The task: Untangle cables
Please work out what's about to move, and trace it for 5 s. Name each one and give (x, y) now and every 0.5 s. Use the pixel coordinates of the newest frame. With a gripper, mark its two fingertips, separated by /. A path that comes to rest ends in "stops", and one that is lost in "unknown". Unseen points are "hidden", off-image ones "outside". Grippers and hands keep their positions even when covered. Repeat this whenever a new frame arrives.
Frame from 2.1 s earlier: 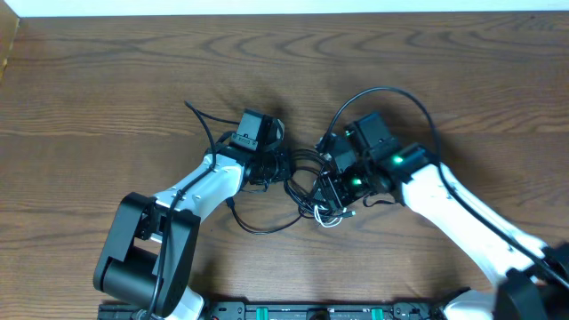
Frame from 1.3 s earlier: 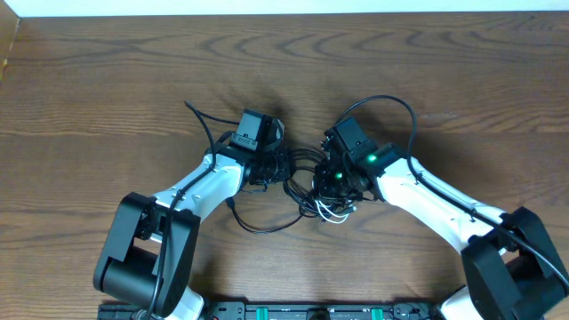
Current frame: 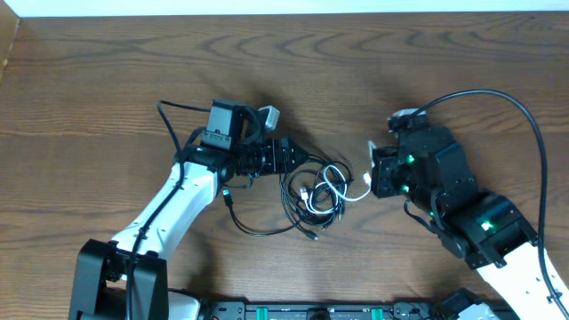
white cable: (333, 189) (340, 193) (347, 197) stops
black cable: (305, 197) (312, 203) (318, 207) stops
robot's left gripper: (286, 159)/(309, 157) (307, 169)/(326, 156) (310, 153)/(329, 134) (327, 187)/(342, 154) (333, 183)/(340, 151) (345, 181)/(352, 157) (348, 186)/(353, 168) (345, 183)/(350, 166) (346, 179)/(349, 170) (342, 183)/(344, 175) (343, 178)/(344, 177)
robot's right gripper: (375, 153)/(375, 153) (393, 135)/(393, 135) (394, 136)/(394, 136) (394, 139)/(394, 139) (392, 141)/(392, 141) (391, 144)/(391, 144) stops

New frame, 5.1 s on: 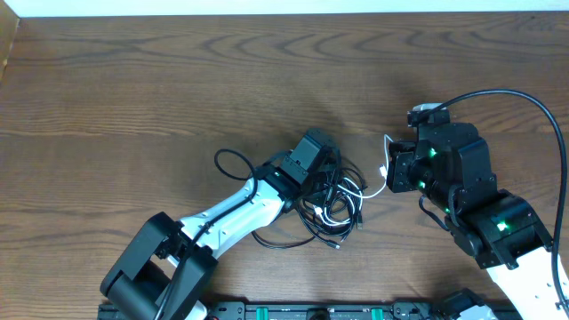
white cable: (348, 197) (340, 183) (340, 180) (335, 157) (333, 153) (332, 146) (336, 169) (349, 168) (337, 176) (326, 179) (334, 171)
black cable: (320, 205) (313, 195) (313, 190) (311, 172) (313, 167) (340, 156) (351, 185) (351, 187) (350, 190) (350, 193) (373, 195)
robot's left gripper: (343, 178)/(344, 177) (343, 150)/(344, 149) (337, 144)/(338, 143) (334, 112)/(335, 112) (336, 111)/(337, 110) (323, 102)/(323, 102) (297, 129)/(299, 128) (301, 135)/(303, 135) stops
robot's right gripper: (392, 146)/(392, 146) (394, 164)/(423, 171) (375, 189)/(391, 193) (359, 181)/(379, 187) (338, 162)/(358, 166) (358, 165)/(379, 174) (419, 178)/(441, 198) (388, 169)/(419, 178) (370, 199)/(383, 205) (354, 182)/(362, 188) (388, 207)/(388, 207)

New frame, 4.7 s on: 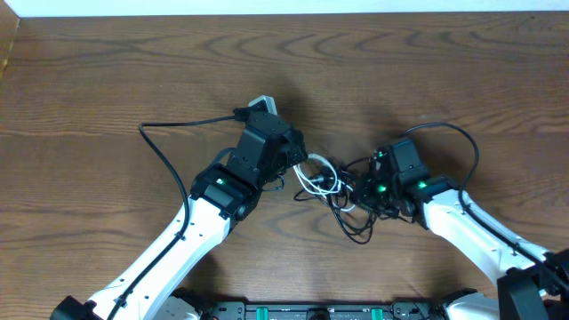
white cable: (323, 179) (342, 165) (332, 176) (322, 187) (316, 195) (314, 196) (313, 199) (311, 202) (310, 205) (314, 201) (296, 195)
black cable: (351, 195) (387, 196) (379, 200) (370, 205) (365, 209) (365, 212) (365, 215) (365, 219) (365, 222) (366, 212) (352, 210)
robot's left gripper: (300, 135)/(301, 134) (301, 136)/(302, 135) (299, 138)/(300, 137) (296, 144)/(297, 143) (290, 163)/(292, 162) (294, 158)/(295, 157) (294, 158)/(295, 157) (294, 158)/(295, 157) (294, 158)/(295, 157) (287, 153)/(288, 152) (287, 146)/(288, 146)
robot's right gripper: (352, 198)/(353, 198) (413, 188)/(413, 188) (349, 185)/(349, 185) (342, 182)/(342, 182) (376, 187)/(376, 187) (365, 206)/(378, 206) (375, 218)/(387, 225) (389, 234)/(389, 234) (377, 223)/(377, 223) (409, 196)/(429, 201) (345, 192)/(369, 198)

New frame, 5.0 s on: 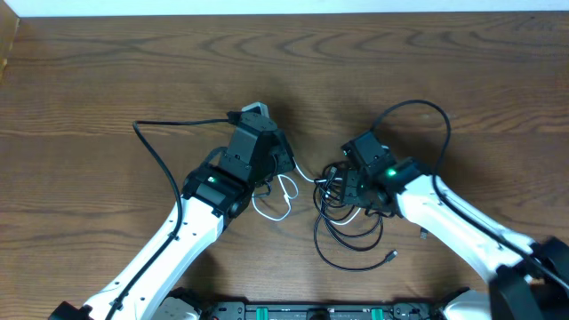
white cable: (298, 196) (274, 172) (230, 171) (225, 168) (224, 164) (226, 170) (229, 191) (226, 197) stops
black cable: (351, 211) (369, 205) (394, 201) (395, 200) (394, 200) (394, 199) stops
robot's left gripper: (286, 146)/(287, 146) (233, 121)/(235, 121) (163, 119)/(164, 118) (121, 132)/(122, 130) (163, 138)/(163, 136) (209, 128)/(210, 127) (204, 178)/(224, 158) (185, 197)/(219, 169) (219, 206)/(237, 166) (235, 202)/(245, 168) (232, 189)/(237, 172)
robot's right gripper: (345, 192)/(368, 197) (369, 194)/(391, 202) (396, 191)/(418, 204) (395, 190)/(422, 205) (395, 188)/(422, 203) (395, 187)/(423, 203) (395, 186)/(423, 202) stops

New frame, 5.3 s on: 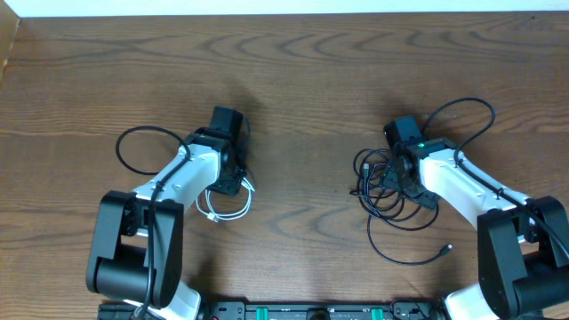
white cable: (225, 197) (184, 180) (155, 169) (142, 170) (130, 171) (124, 169) stops
black cable: (392, 196) (392, 196) (391, 194) (388, 191) (386, 187) (381, 190) (380, 197) (382, 198) (384, 197) (385, 197) (379, 196)
robot's left gripper: (234, 178)/(235, 176) (176, 130)/(177, 128) (134, 137)/(134, 135) (102, 147)/(102, 145) (111, 147)/(111, 131) (136, 191)/(133, 150) (157, 176)/(160, 133) (219, 172)/(242, 139) (277, 185)/(309, 169) (334, 219)/(360, 201) (349, 218)/(350, 217)
robot's right gripper: (393, 183)/(424, 199) (393, 183)/(424, 199) (393, 183)/(424, 199) (391, 180)/(422, 196) (386, 173)/(416, 190) (379, 176)/(416, 196) (376, 167)/(416, 185) (393, 153)/(436, 168) (433, 157)/(476, 182) (436, 166)/(480, 192) (435, 174)/(480, 200)

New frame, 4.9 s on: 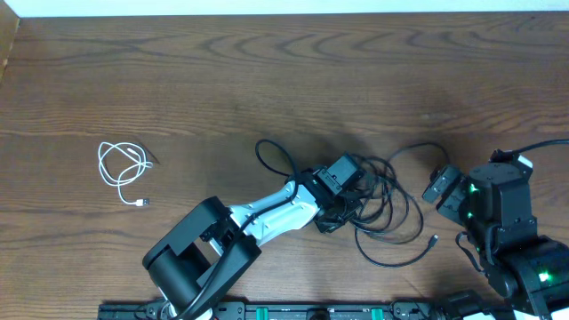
black cable: (384, 198) (357, 187) (354, 182) (339, 164) (351, 190) (349, 189) (349, 188) (348, 183) (336, 169) (320, 154) (322, 151)
robot's left gripper: (351, 219)/(353, 217) (328, 184)/(330, 183) (337, 174)/(339, 173) (325, 150)/(326, 149) (228, 145)/(230, 144) (230, 158)/(234, 154) (243, 164)/(247, 160) (243, 165)/(247, 160) (241, 168)/(249, 160) (258, 149)/(274, 135) (285, 142)/(303, 130)
robot's right gripper: (436, 171)/(482, 197) (416, 185)/(443, 200) (352, 181)/(387, 198) (349, 187)/(386, 207) (379, 189)/(417, 209) (344, 171)/(367, 175) (342, 152)/(356, 160) (354, 135)/(362, 144) (316, 128)/(316, 128) (316, 131)/(316, 131) (323, 134)/(323, 134)

